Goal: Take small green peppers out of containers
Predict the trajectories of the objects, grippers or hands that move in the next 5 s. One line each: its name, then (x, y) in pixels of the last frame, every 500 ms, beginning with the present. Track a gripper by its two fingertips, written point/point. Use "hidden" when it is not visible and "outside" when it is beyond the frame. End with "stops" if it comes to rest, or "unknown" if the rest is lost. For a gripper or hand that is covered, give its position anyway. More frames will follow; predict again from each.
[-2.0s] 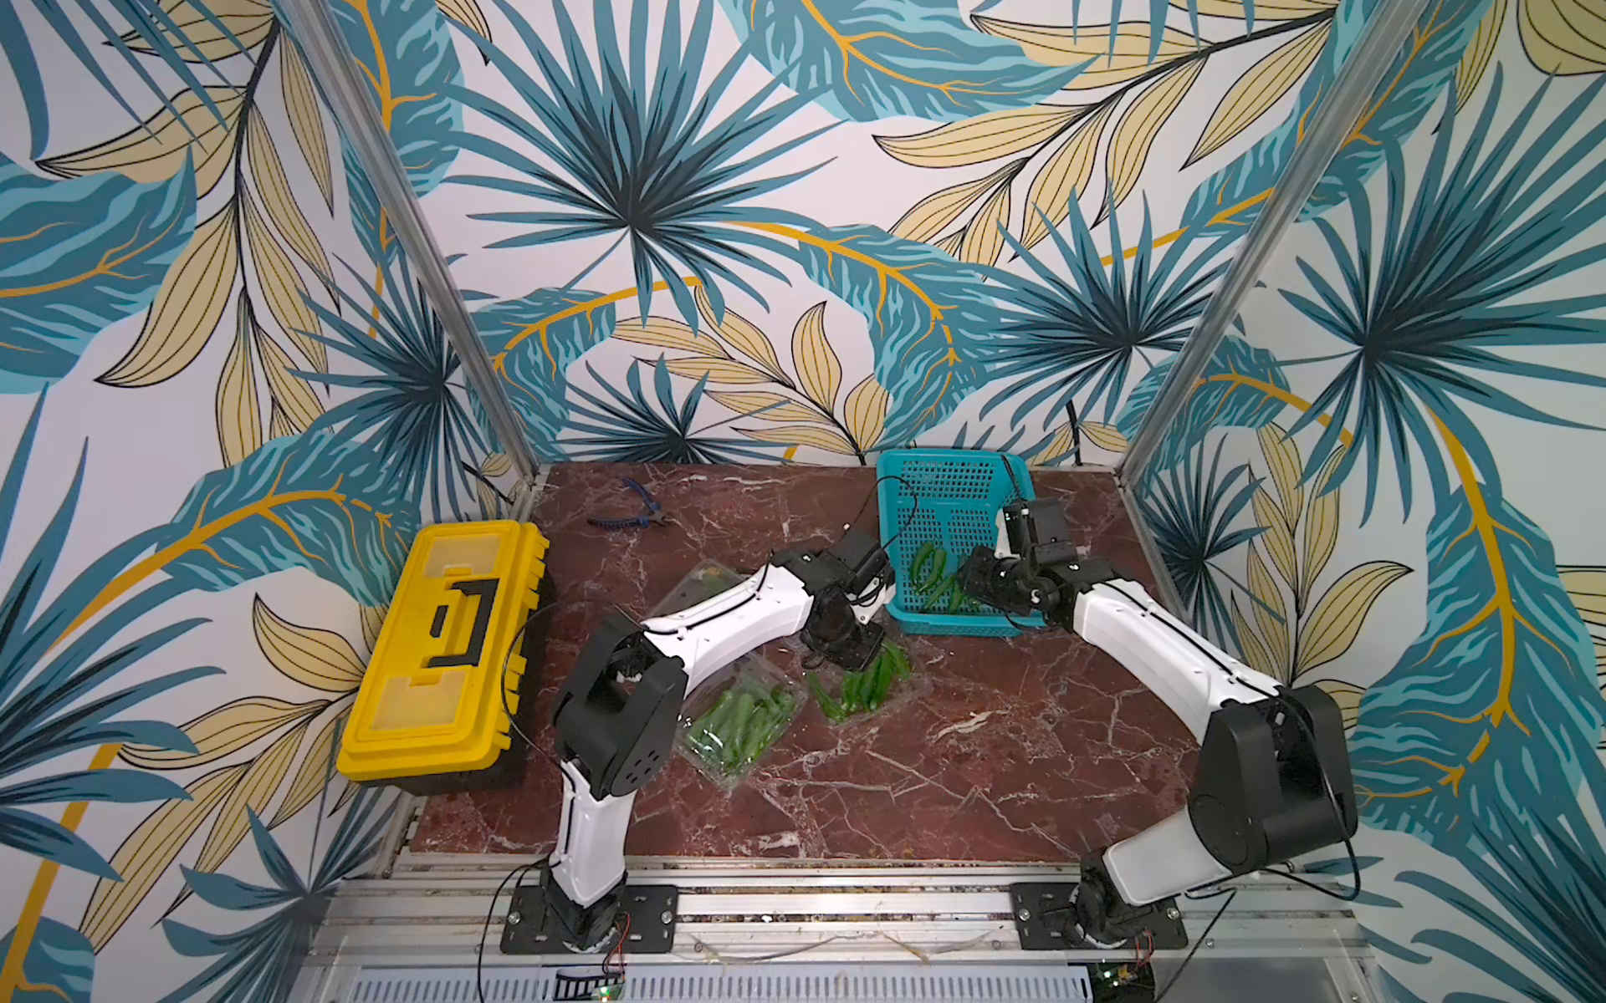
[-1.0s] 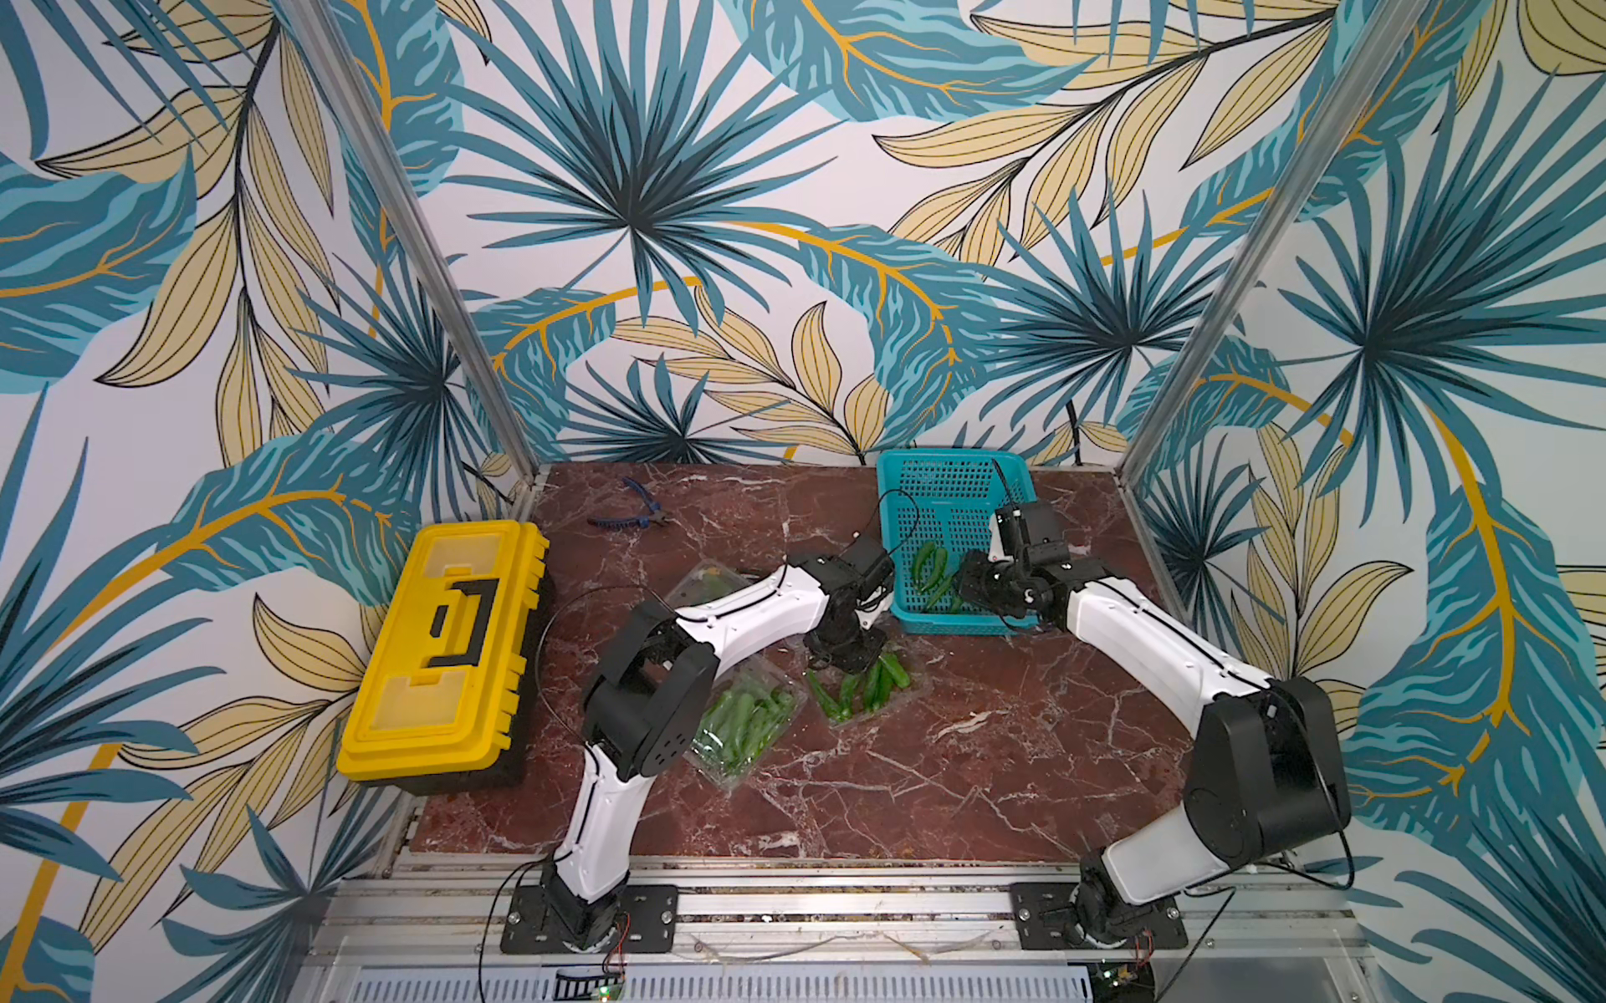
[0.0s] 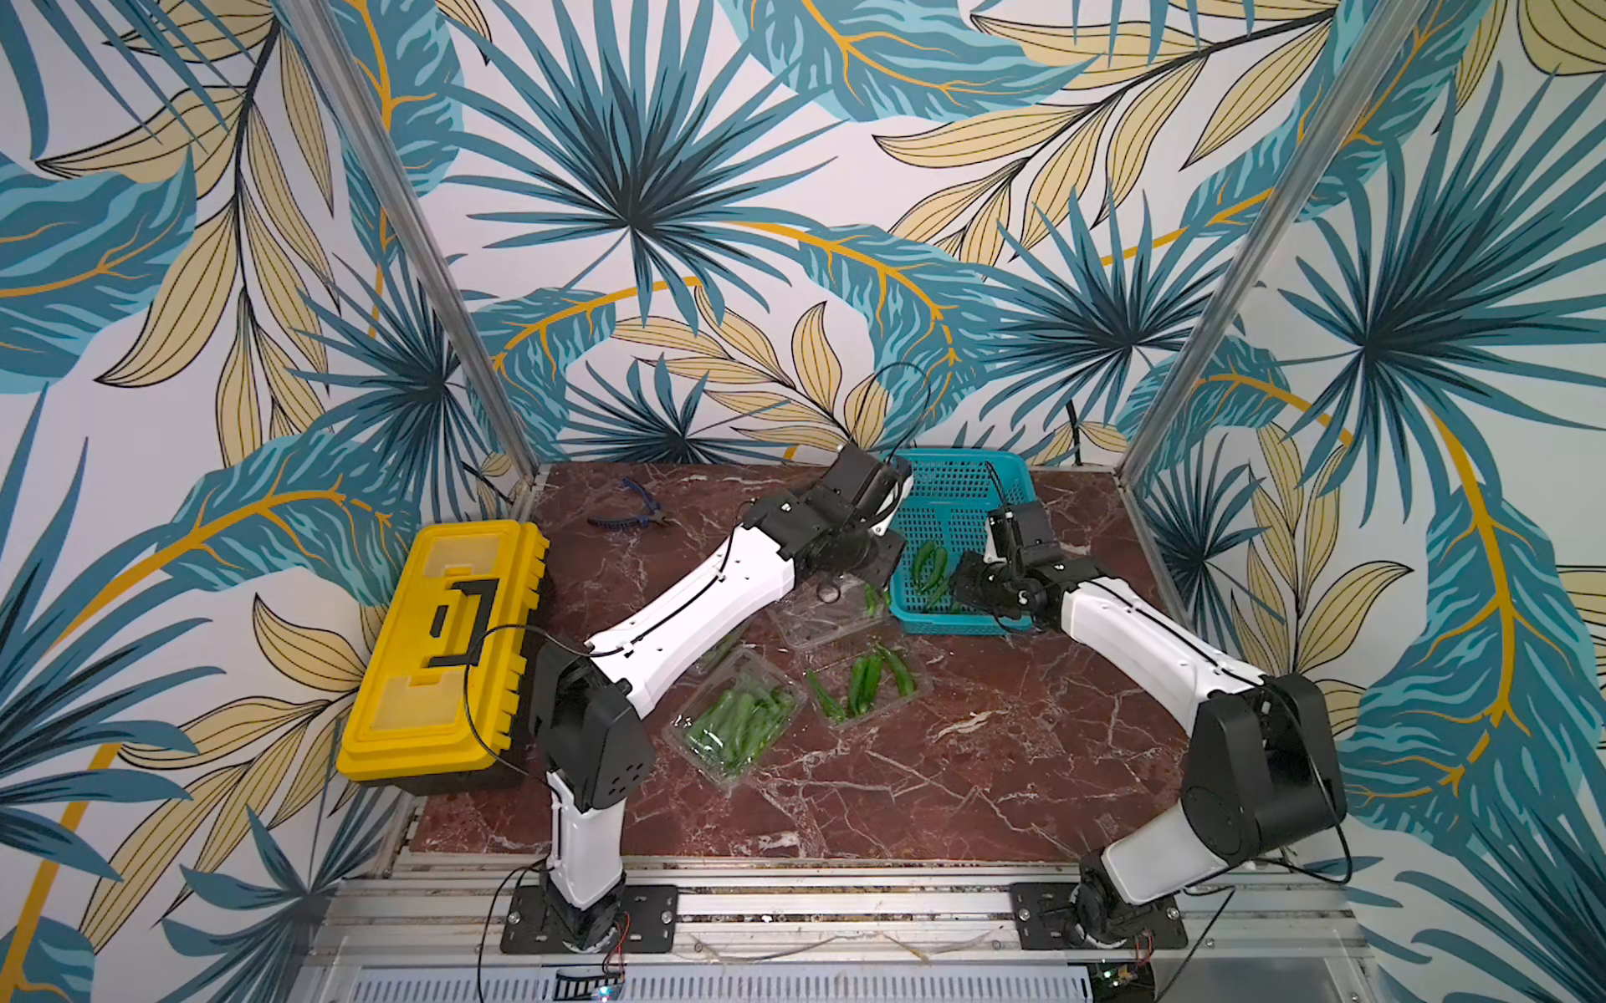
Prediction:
small green pepper: (876, 594) (911, 558) (942, 531) (954, 537) (954, 537) (954, 537) hidden (951, 534) stops
small green pepper: (868, 680) (868, 680) (867, 680) (863, 682) (863, 682) (866, 682) (898, 577) (928, 564) stops
left gripper: (876, 582)/(886, 577) (909, 544)/(918, 532) (916, 518)/(922, 498) (838, 539)/(835, 509) (836, 562)/(831, 532) (836, 564)/(831, 534) (838, 572)/(836, 542) (888, 627)/(901, 604) (893, 675)/(911, 654) stops
right gripper: (949, 587)/(959, 564) (933, 597)/(942, 573) (908, 616)/(918, 597) (854, 667)/(875, 671) (848, 677)/(871, 680) (853, 682)/(868, 682) (891, 592)/(898, 584) (944, 584)/(951, 564) stops

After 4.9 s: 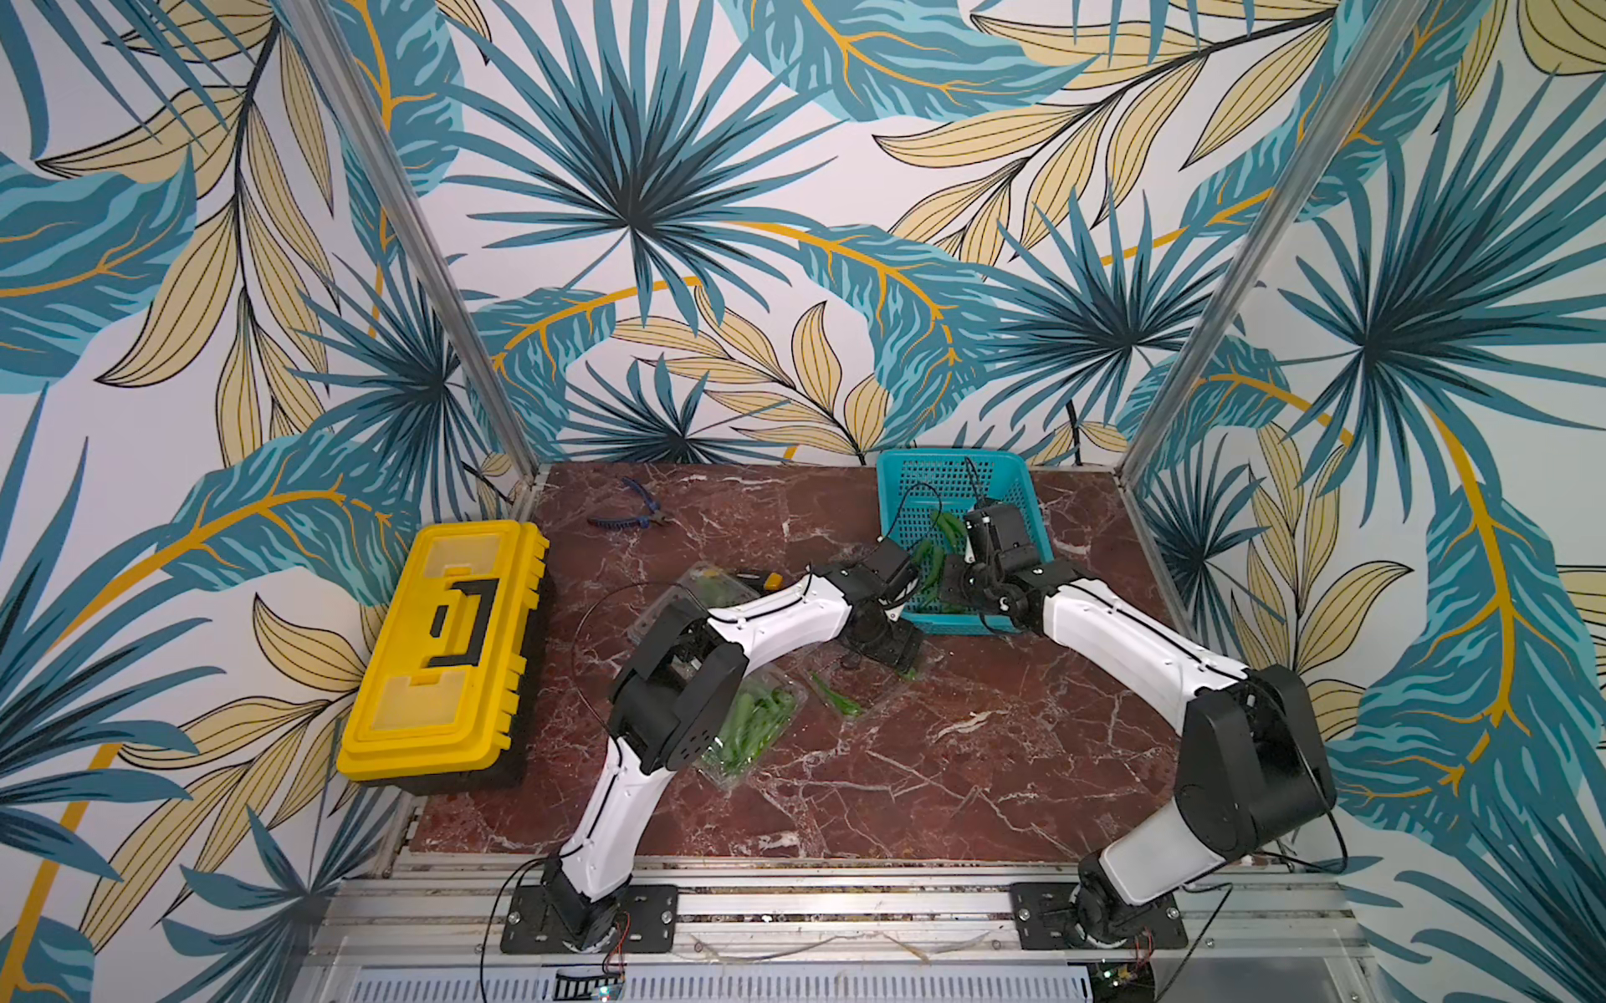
clear clamshell container: (853, 647) (853, 647) (853, 647) (855, 647) (856, 647) (900, 669) (931, 685) (944, 693) stops
small green pepper: (838, 697) (838, 697) (838, 697) (840, 697) (841, 697) (924, 711) (977, 719) stops
small green pepper: (906, 662) (906, 662) (906, 662) (907, 662) (906, 664) (945, 658) (968, 655) stops
left gripper: (903, 670)/(916, 654) (883, 687)/(898, 667) (866, 629)/(873, 597) (856, 615)/(859, 581) (848, 607)/(848, 572) stops
right gripper: (946, 589)/(954, 567) (926, 624)/(926, 602) (891, 670)/(878, 649) (892, 673)/(878, 653) (888, 670)/(873, 649) (935, 662)/(920, 648) (971, 665)/(955, 654) (990, 687)/(970, 672) (998, 702)/(977, 685) (991, 708)/(973, 693) (983, 704)/(971, 694)

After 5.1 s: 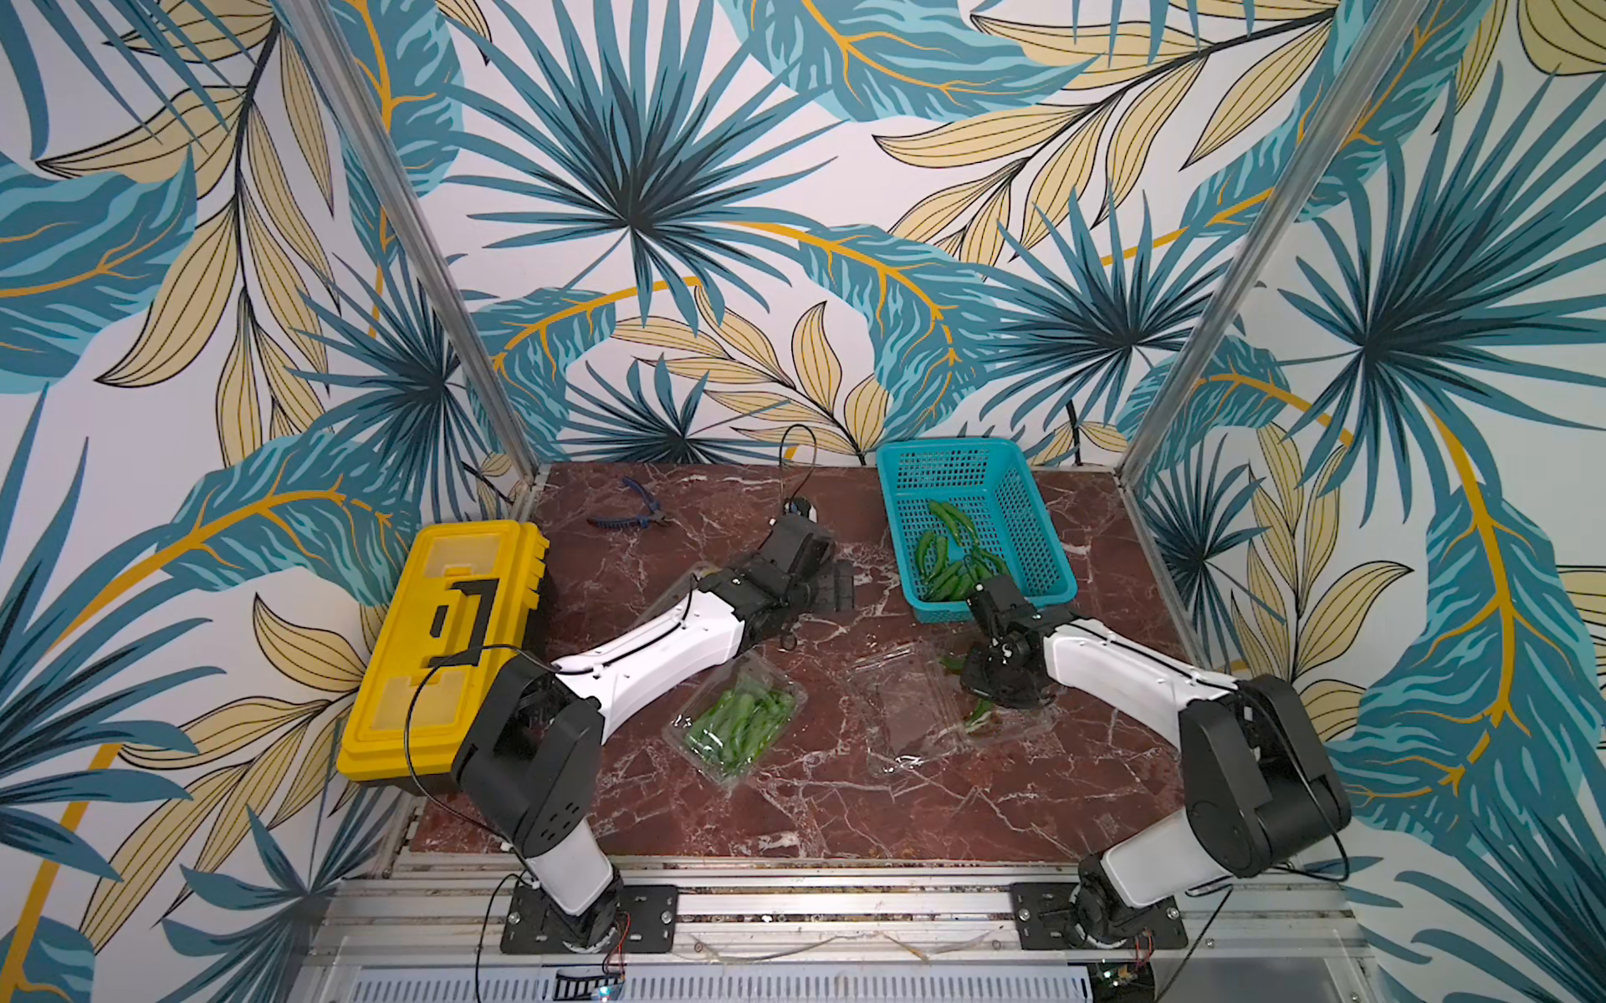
small green pepper: (979, 712) (984, 574) (974, 582) stops
small green pepper: (964, 662) (971, 662) (971, 662) (970, 662) (969, 662) (970, 664) (971, 666) (973, 669) (977, 647) (967, 570) (948, 551)
left gripper: (848, 612)/(848, 574) (851, 612)/(851, 574) (853, 617)/(853, 577) (854, 617)/(853, 578) (855, 617)/(853, 579) (855, 617)/(853, 579) (854, 617)/(853, 579) (853, 617)/(853, 579) (851, 615)/(851, 577) (812, 582)/(808, 546) (749, 561)/(744, 528)
right gripper: (981, 700)/(971, 692) (981, 569)/(971, 559) (979, 574)/(966, 552) (983, 613)/(968, 588) (987, 652)/(970, 625) (988, 668)/(972, 644) (987, 670)/(973, 652) (986, 672)/(973, 660) (982, 649)/(972, 638) (970, 572)/(961, 560) (950, 562)/(940, 540)

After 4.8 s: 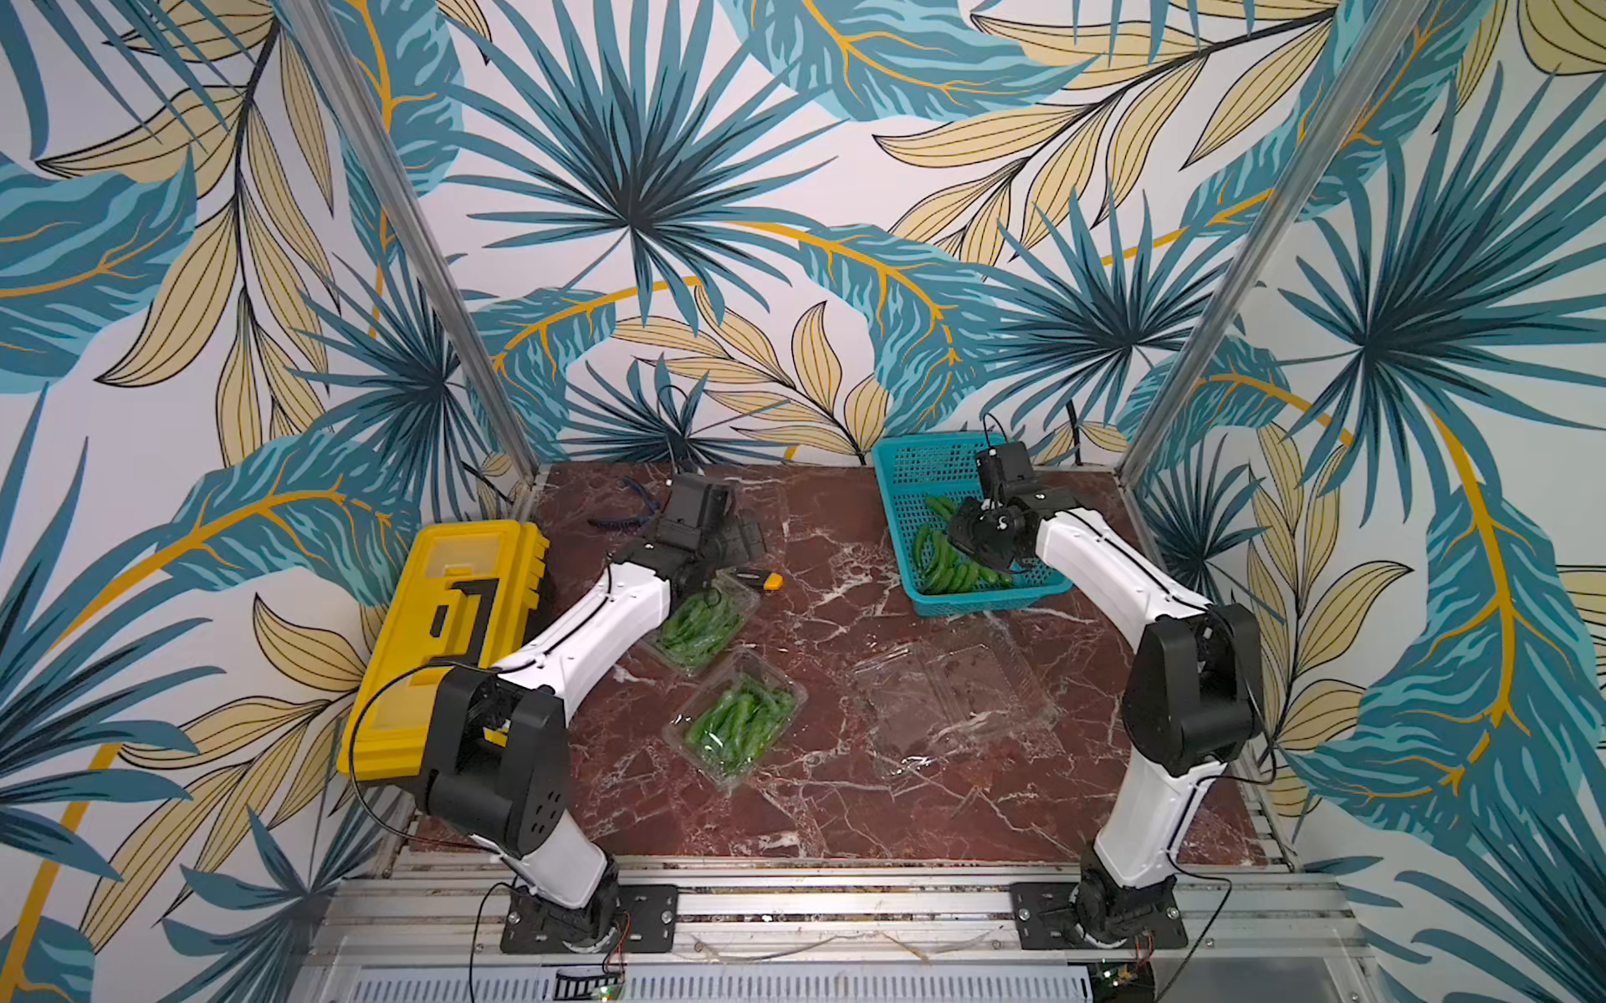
clear clamshell of green peppers: (698, 619) (698, 619) (720, 637) (742, 653) (748, 649) (762, 637) (775, 624) stops
clear clamshell of green peppers: (738, 722) (738, 722) (751, 733) (764, 744) stops
left gripper: (760, 557)/(755, 524) (733, 569)/(728, 534) (750, 590)/(745, 555) (771, 604)/(766, 569) (768, 609)/(762, 574) (773, 613)/(768, 578) (778, 618)/(773, 582) (779, 617)/(774, 580) (788, 613)/(785, 575) (806, 621)/(809, 581) (815, 635)/(827, 597)
right gripper: (961, 552)/(949, 529) (934, 577)/(926, 556) (895, 604)/(886, 588) (853, 632)/(839, 623) (833, 647)/(818, 644) (833, 636)/(819, 632) (833, 624)/(820, 619) (831, 610)/(819, 605) (825, 609)/(812, 604) (830, 613)/(818, 604) (843, 619)/(831, 607)

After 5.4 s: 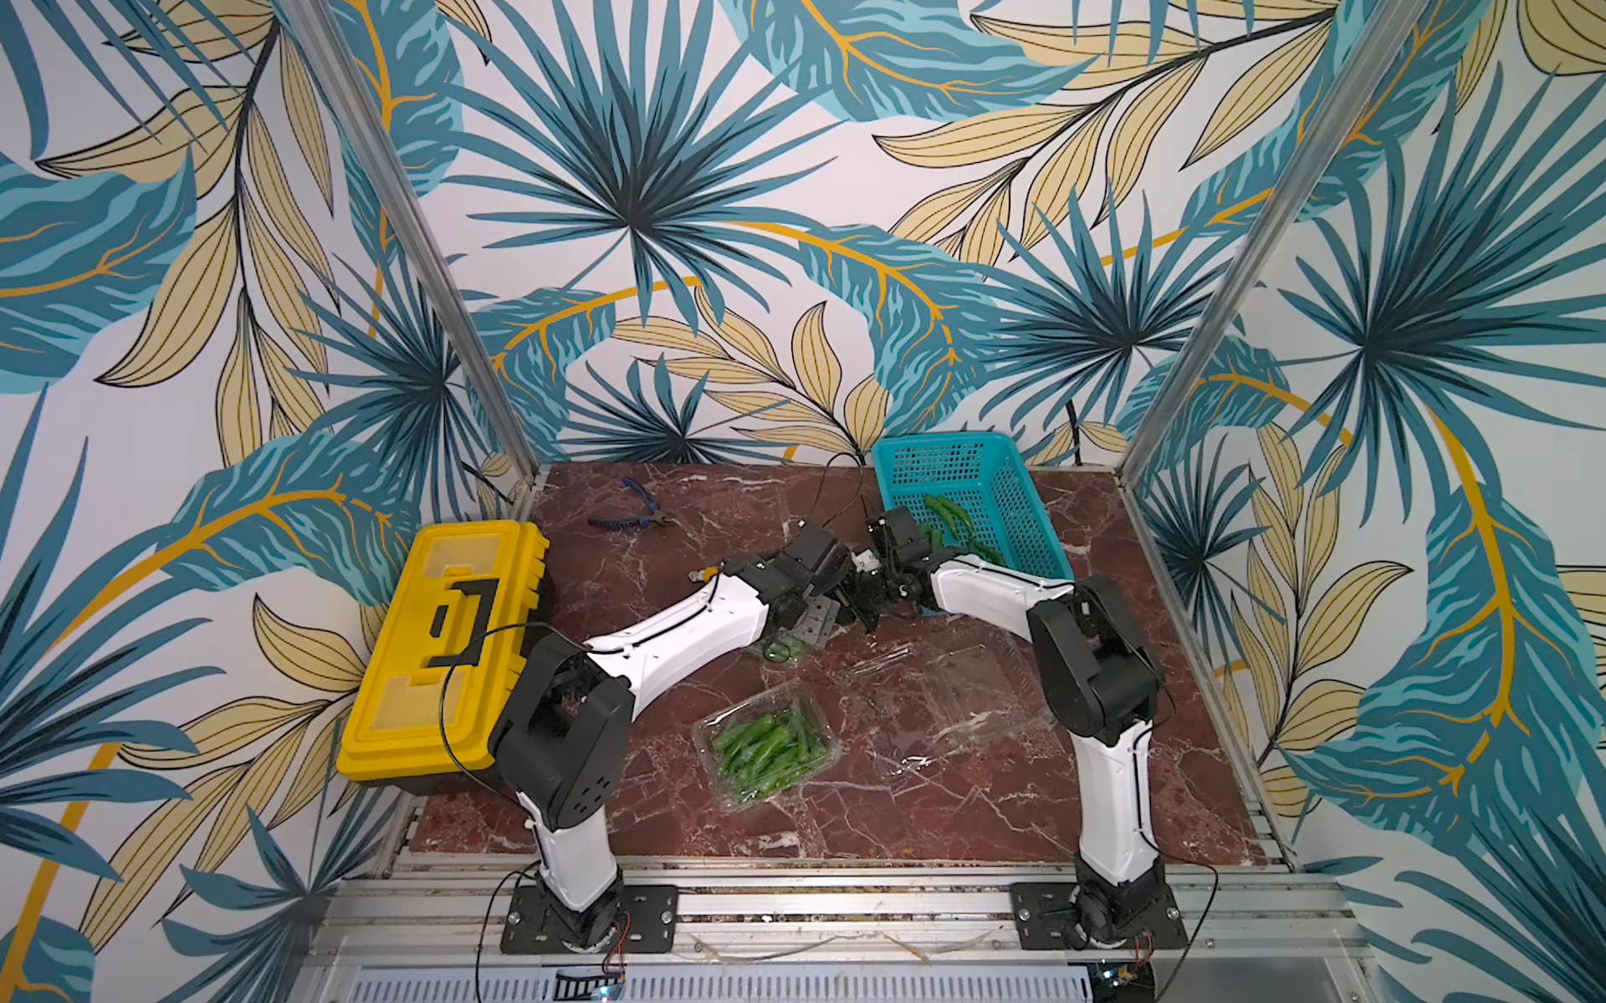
clear clamshell of green peppers: (790, 624) (793, 629) (788, 632) (785, 637) (785, 640) (790, 642) (789, 639) (786, 636) (793, 632) (812, 633) (824, 634)
left gripper: (818, 647)/(838, 612) (823, 652)/(841, 619) (821, 652)/(838, 617) (821, 654)/(838, 619) (826, 660)/(844, 625) (830, 662)/(847, 627) (826, 658)/(844, 623) (823, 653)/(842, 618) (829, 645)/(841, 609) (821, 624)/(826, 585) (826, 601)/(819, 563)

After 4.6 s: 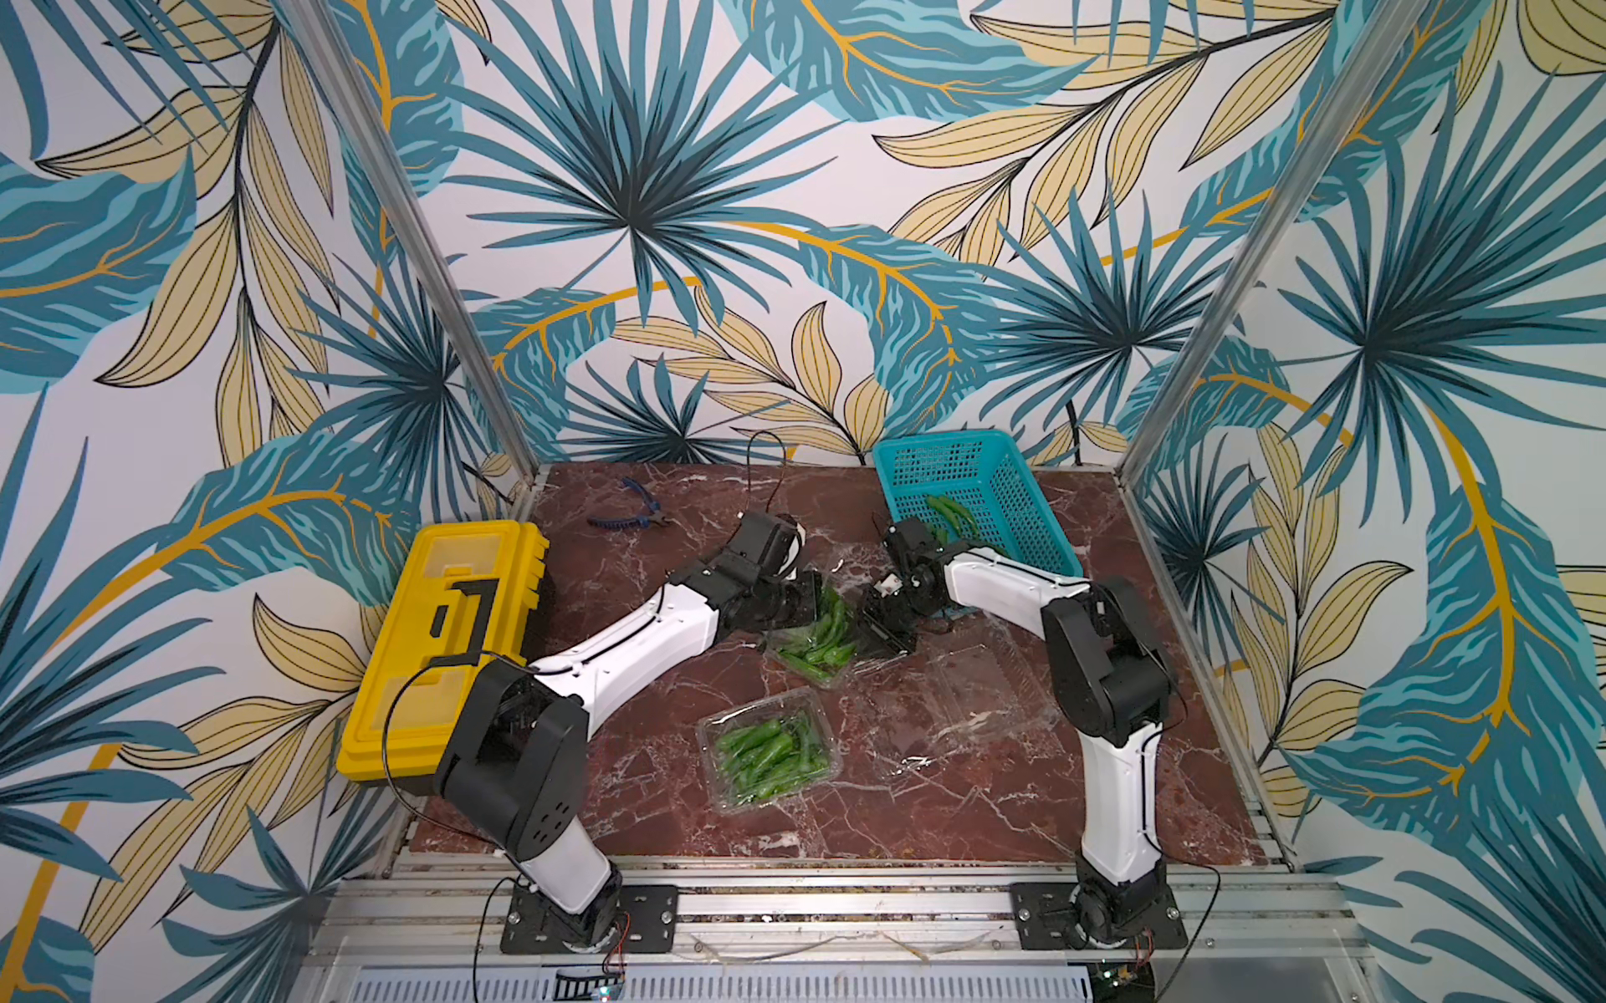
left gripper: (816, 619)/(821, 579) (828, 597)/(818, 559) (792, 594)/(779, 554) (785, 594)/(771, 554) (781, 595)/(767, 555) (786, 601)/(774, 561) (790, 607)/(780, 567) stops
right gripper: (871, 644)/(858, 627) (883, 637)/(868, 619) (873, 626)/(860, 611) (848, 624)/(833, 607) (827, 622)/(810, 606) (833, 619)/(816, 605) (844, 613)/(828, 599) (845, 617)/(827, 603) (843, 625)/(824, 611) stops

